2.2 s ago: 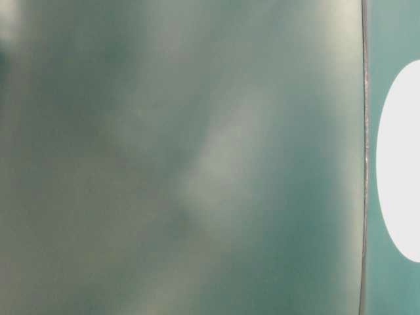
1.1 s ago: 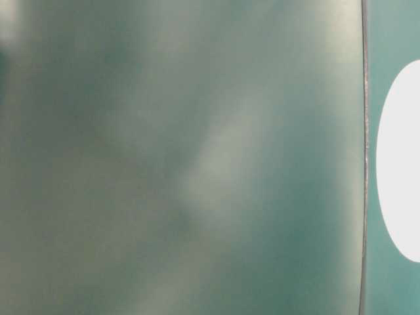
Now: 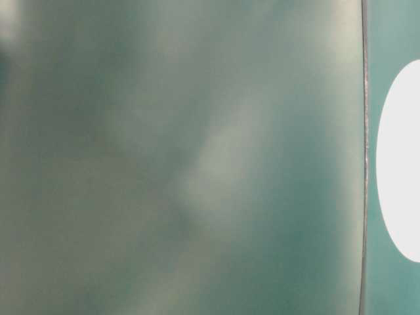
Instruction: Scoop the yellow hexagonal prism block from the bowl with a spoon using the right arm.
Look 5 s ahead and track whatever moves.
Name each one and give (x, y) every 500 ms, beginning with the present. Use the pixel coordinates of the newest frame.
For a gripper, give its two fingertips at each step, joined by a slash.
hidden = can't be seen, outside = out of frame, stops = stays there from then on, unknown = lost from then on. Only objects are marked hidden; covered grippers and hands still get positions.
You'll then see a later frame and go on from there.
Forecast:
red plastic spoon: hidden hidden hidden hidden hidden hidden hidden hidden (394, 16) (375, 26) (353, 41)
robot's right gripper: outside outside outside outside outside outside outside outside outside outside outside/(315, 19)

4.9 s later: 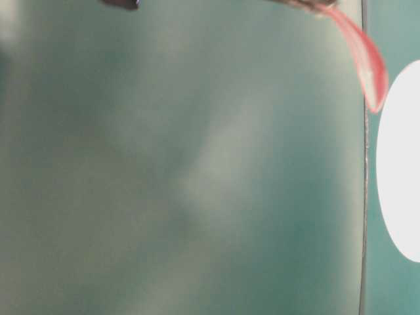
red plastic spoon: (353, 37) (353, 68) (387, 83) (406, 93) (410, 126) (372, 147) (284, 139) (287, 95) (353, 86) (396, 81) (415, 94)
robot's right gripper: outside/(322, 13) (329, 46)/(328, 59) (380, 73)/(370, 82) (409, 91)/(394, 97) (412, 119)/(396, 121) (381, 148)/(369, 145) (236, 111)/(241, 116) (239, 67)/(250, 75) (340, 65)/(341, 65) (393, 71)/(387, 72) (419, 94)/(409, 92)

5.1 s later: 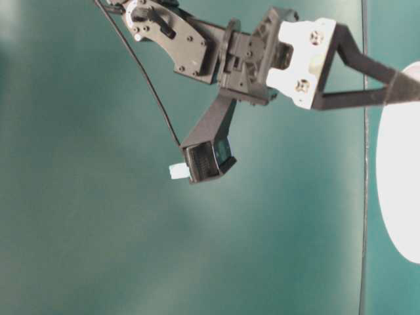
red plastic spoon: (417, 97) (401, 161) (332, 138) (303, 90) (349, 65) (392, 74) (415, 99) (409, 148) (347, 151) (342, 113) (369, 91)
robot's right gripper: (419, 103)/(409, 100) (393, 159)/(381, 151) (304, 142)/(302, 138) (271, 57)/(274, 65) (336, 54)/(331, 61) (390, 69)/(377, 75) (418, 96)/(400, 102) (412, 144)/(395, 143) (328, 149)/(319, 149) (308, 96)/(301, 103) (355, 81)/(344, 88)

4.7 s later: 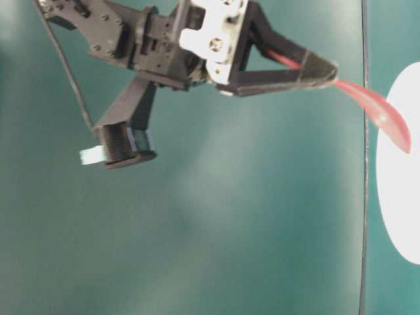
red plastic spoon: (350, 92) (384, 91) (403, 103) (409, 127) (392, 153) (363, 132) (352, 89) (382, 80) (405, 96) (412, 120) (408, 138)
robot's right gripper: (330, 78)/(321, 87) (375, 86)/(361, 92) (399, 103)/(382, 107) (407, 126)/(389, 127) (387, 161)/(372, 157) (311, 138)/(305, 137) (320, 67)/(315, 71) (374, 54)/(362, 57) (406, 80)/(391, 80) (403, 123)/(388, 118) (402, 155)/(388, 146)

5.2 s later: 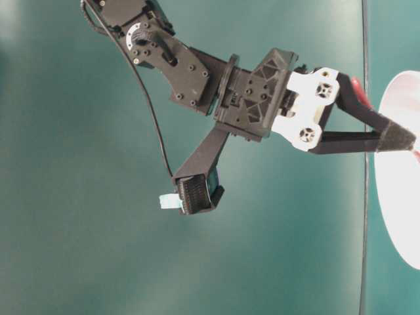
red plastic spoon: (407, 146) (408, 155) (409, 164) (348, 157) (286, 149) (260, 146) (260, 146) (260, 145) (234, 140) (216, 136) (217, 136)
yellow hexagonal block: hidden hidden (417, 220) (355, 209) (293, 197) (266, 191) (266, 190) (266, 190) (239, 186) (220, 183) (221, 183)
robot's right gripper: (409, 154)/(394, 145) outside/(410, 144) (409, 158)/(395, 148) (345, 158)/(339, 149) (265, 132)/(268, 128) (240, 124)/(245, 121) (241, 124)/(246, 121) (241, 125)/(245, 121) (209, 119)/(216, 117) (194, 115)/(204, 114) (195, 115)/(205, 113)

